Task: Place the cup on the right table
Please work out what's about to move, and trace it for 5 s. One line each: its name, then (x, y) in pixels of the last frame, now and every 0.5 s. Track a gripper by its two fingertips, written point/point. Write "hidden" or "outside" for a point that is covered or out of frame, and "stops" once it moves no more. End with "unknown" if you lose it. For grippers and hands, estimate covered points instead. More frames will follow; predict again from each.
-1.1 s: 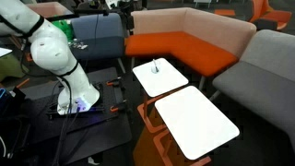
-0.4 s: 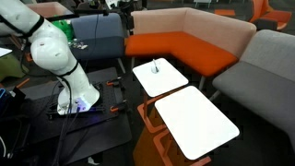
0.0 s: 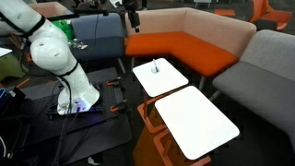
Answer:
clear cup with a pen: (156, 67) (156, 67) (156, 67) (156, 67) (156, 67) (156, 67) (156, 66) (160, 65) (167, 70) (167, 77) (164, 80)
gripper: (138, 32)/(134, 28) (155, 45)/(150, 40) (157, 58)/(153, 52) (157, 65)/(153, 59) (158, 69)/(154, 62) (157, 69)/(155, 65) (157, 67)/(157, 67) (162, 67)/(162, 66) (168, 71)/(168, 70) (164, 79)/(165, 78) (159, 81)/(159, 81)

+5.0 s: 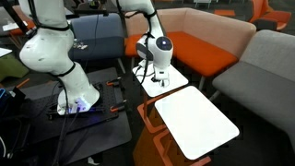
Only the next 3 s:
clear cup with a pen: (164, 80) (161, 81) (167, 86) (182, 96) (185, 108) (186, 112) (187, 113)
gripper: (159, 81)/(159, 81) (155, 81)/(155, 80) (158, 83)/(159, 83) (175, 93)/(176, 93) (177, 107)/(178, 107) (179, 110)/(180, 110) (177, 111)/(184, 111)

